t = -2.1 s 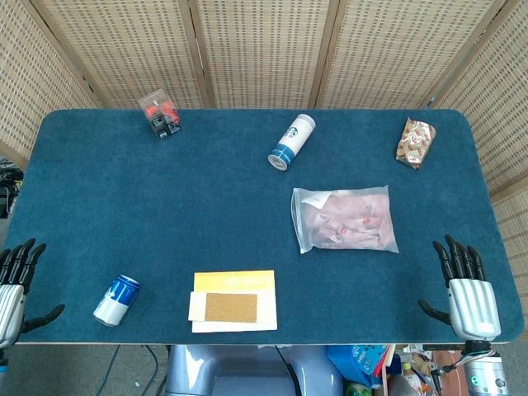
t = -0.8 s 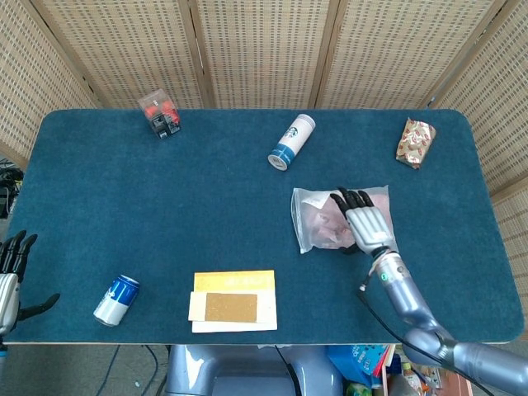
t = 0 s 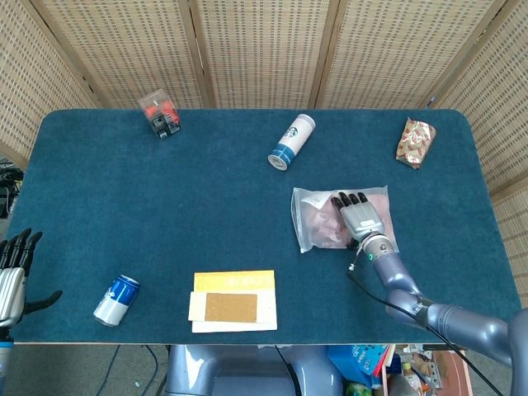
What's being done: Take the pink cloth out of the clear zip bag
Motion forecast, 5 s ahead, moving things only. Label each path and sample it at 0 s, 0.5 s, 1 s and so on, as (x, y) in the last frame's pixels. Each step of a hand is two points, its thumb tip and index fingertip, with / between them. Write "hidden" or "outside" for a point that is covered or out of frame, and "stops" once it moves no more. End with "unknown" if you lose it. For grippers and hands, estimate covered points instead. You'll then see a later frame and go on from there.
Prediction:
clear zip bag: (344, 219) (343, 218) (329, 220) (286, 220) (241, 216) (227, 211) (229, 211) (231, 211) (237, 213) (240, 211) (245, 214)
pink floral cloth: (349, 221) (347, 219) (331, 220) (288, 219) (243, 215) (229, 210) (230, 211) (232, 211) (238, 212) (240, 211) (245, 214)
left hand: (62, 292)/(41, 233) (63, 291)/(44, 232) (69, 283)/(51, 223) (93, 257)/(81, 194) (132, 235)/(131, 173) (167, 231)/(172, 180) (186, 231)/(192, 188) (191, 231)/(198, 190) (199, 231)/(206, 193) (214, 230)/(220, 198) (226, 229)/(232, 198)
right hand: (347, 245)/(332, 199) (346, 237)/(335, 197) (334, 233)/(323, 205) (294, 233)/(280, 205) (249, 229)/(236, 202) (234, 224)/(222, 198) (234, 225)/(222, 198) (235, 226)/(223, 199) (241, 225)/(230, 199) (270, 214)/(256, 178) (329, 218)/(313, 180)

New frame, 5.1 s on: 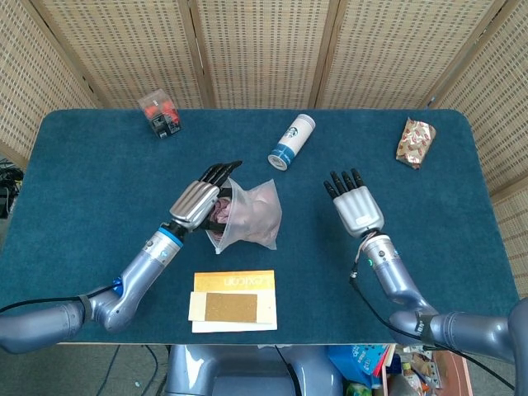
clear zip bag: (246, 215) (252, 219) (252, 221) (253, 222) (254, 221) (255, 221) (257, 222) (259, 222) (279, 211) (311, 190) (334, 173)
pink floral cloth: (246, 215) (251, 219) (251, 221) (252, 222) (253, 222) (254, 222) (256, 222) (257, 223) (241, 215) (194, 201) (149, 191)
left hand: (228, 229)/(234, 197) (232, 229)/(240, 197) (233, 228)/(240, 197) (235, 228)/(241, 197) (236, 229)/(242, 198) (238, 231)/(244, 200) (235, 231)/(241, 200) (229, 229)/(234, 198) (209, 212)/(211, 185) (156, 189)/(151, 165) (100, 175)/(88, 142)
right hand: (342, 219)/(325, 182) (355, 218)/(329, 203) (352, 226)/(317, 240) (327, 255)/(291, 265) (300, 255)/(270, 261) (294, 248)/(267, 251) (290, 243)/(272, 245) (289, 240)/(279, 241) (321, 222)/(312, 223) (357, 203)/(349, 205) (377, 190)/(366, 190)

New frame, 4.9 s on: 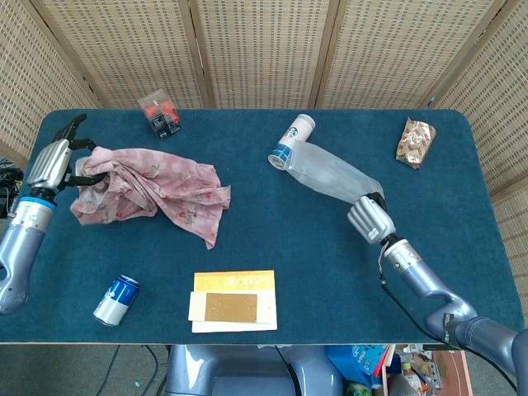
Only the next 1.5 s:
pink floral cloth: (150, 190) (147, 196) (146, 201) (146, 201)
left hand: (106, 175)/(96, 150) (84, 178)/(68, 125) (72, 198)/(54, 141) (59, 251)/(31, 191)
right hand: (377, 194)/(369, 196) (378, 182)/(361, 181) (385, 200)/(369, 195) (414, 258)/(412, 205)

